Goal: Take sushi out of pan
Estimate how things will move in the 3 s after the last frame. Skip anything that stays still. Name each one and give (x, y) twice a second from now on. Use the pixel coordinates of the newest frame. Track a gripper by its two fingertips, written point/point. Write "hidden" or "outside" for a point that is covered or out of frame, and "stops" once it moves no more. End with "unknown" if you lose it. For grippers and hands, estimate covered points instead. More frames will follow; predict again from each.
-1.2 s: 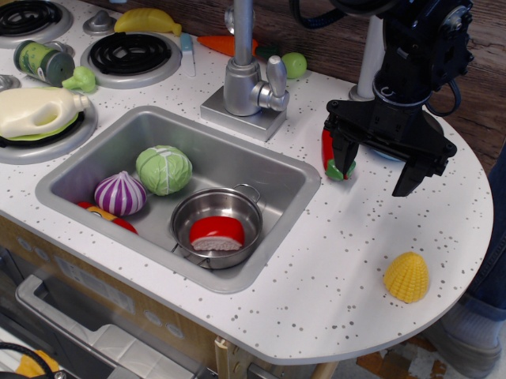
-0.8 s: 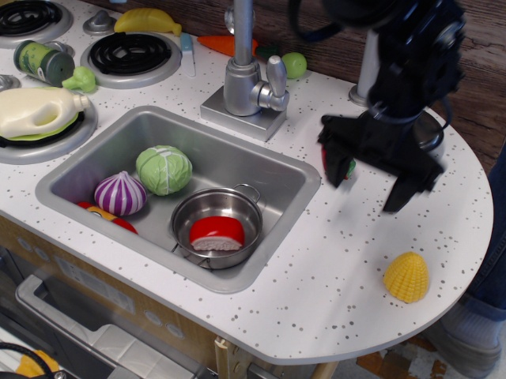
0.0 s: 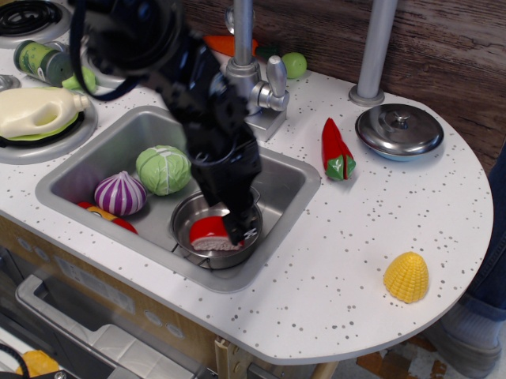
red and white toy sushi: (217, 234) (217, 234) (216, 233) (214, 233) (217, 214) (248, 216) (281, 241)
black robot gripper: (212, 205)/(236, 243) (208, 218)/(225, 252) (209, 221)/(220, 253) (209, 221)/(218, 250) (210, 203)/(227, 229) (239, 208)/(265, 233) (271, 235)/(301, 259)

